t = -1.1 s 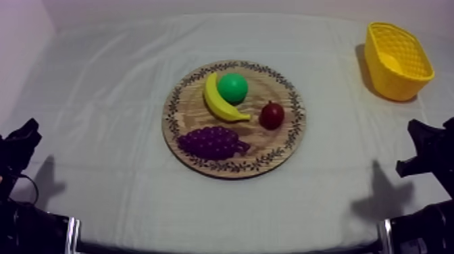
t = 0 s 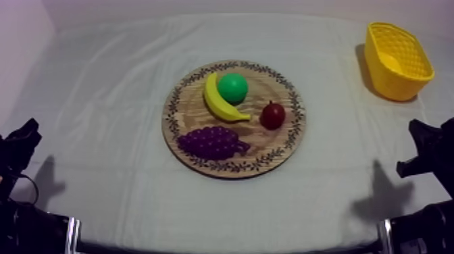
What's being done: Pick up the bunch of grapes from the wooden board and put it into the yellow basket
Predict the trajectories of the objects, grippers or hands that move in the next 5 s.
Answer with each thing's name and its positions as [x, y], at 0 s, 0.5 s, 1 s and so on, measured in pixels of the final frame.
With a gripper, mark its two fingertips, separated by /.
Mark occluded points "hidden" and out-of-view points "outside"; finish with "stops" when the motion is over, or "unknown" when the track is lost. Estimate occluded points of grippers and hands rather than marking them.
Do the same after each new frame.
purple bunch of grapes: [212, 143] [212, 143] [212, 143] [212, 143] [212, 143] [212, 143] [212, 143] [211, 144] [208, 144] [209, 140] [250, 82]
robot's right gripper: [420, 130]/[420, 130] [423, 120]/[423, 120] [435, 57]/[436, 57] [399, 13]/[399, 13] [341, 42]/[342, 42] [290, 84]/[296, 66] [260, 138]/[267, 92] [236, 154]/[243, 111] [228, 159]/[235, 120] [227, 150]/[233, 121] [263, 110]/[271, 82]

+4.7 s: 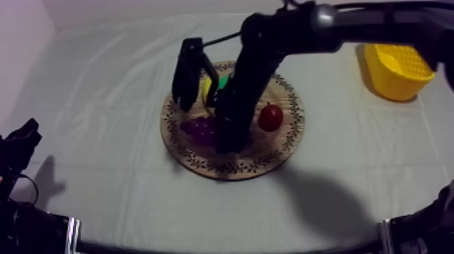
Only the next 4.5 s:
purple bunch of grapes: [214, 133] [273, 48] [348, 26] [393, 20] [406, 65] [396, 70] stops
robot's right gripper: [234, 143]/[240, 114] [293, 73]/[306, 48] [368, 26]/[389, 18] [389, 35]/[411, 32] [384, 38]/[413, 36] [394, 36]/[419, 34] [422, 54]/[434, 52] [426, 109]/[426, 109] [418, 134]/[418, 134] [419, 133]/[419, 133]

